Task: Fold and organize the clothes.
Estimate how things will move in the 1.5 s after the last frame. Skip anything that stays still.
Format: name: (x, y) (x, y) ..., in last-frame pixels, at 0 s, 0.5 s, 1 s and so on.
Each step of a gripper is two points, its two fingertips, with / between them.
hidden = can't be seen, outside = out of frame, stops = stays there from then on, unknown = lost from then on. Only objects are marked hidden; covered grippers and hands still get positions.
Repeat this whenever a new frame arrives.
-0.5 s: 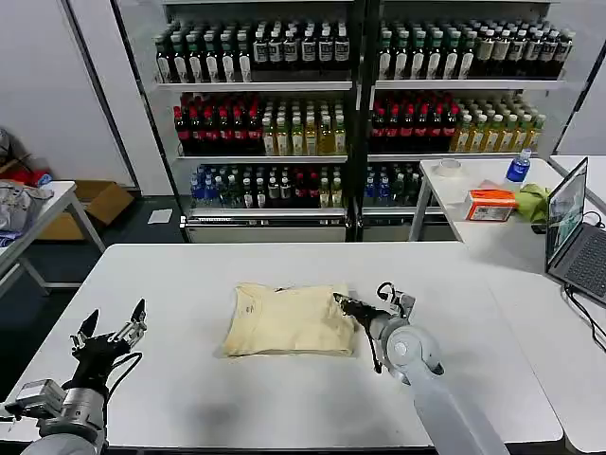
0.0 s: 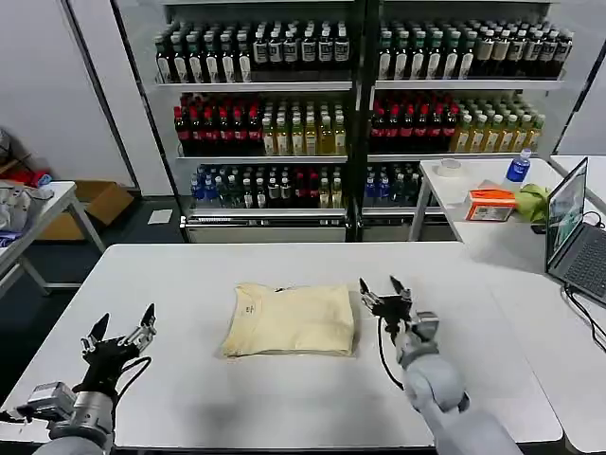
robot's left gripper: (114, 315)/(151, 306) (134, 322)/(171, 315) stops
robot's right gripper: (356, 278)/(385, 276) (376, 294)/(410, 288) (385, 305)/(421, 299) (392, 302)/(429, 295)

